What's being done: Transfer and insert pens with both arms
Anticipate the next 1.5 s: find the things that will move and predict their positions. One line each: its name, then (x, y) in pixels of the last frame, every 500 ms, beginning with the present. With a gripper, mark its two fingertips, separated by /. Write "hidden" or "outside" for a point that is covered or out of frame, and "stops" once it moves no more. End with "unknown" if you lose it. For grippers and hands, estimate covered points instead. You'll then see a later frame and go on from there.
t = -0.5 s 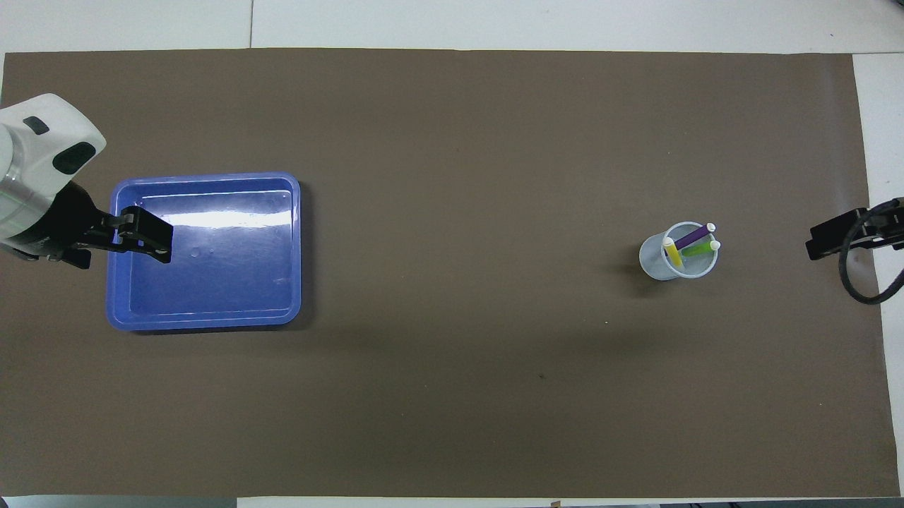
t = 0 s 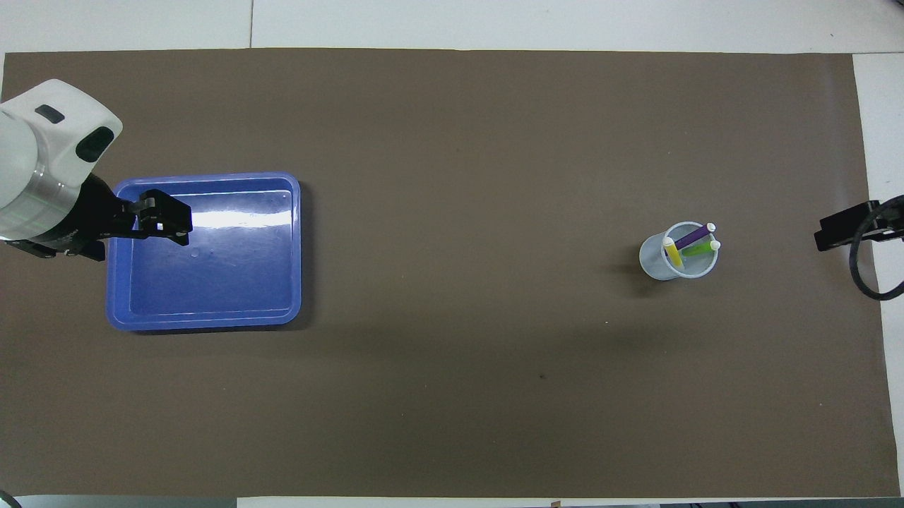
robot's left gripper: (183, 239)/(105, 252) (152, 249)/(77, 254) (154, 249)/(82, 256) (147, 247)/(73, 254)

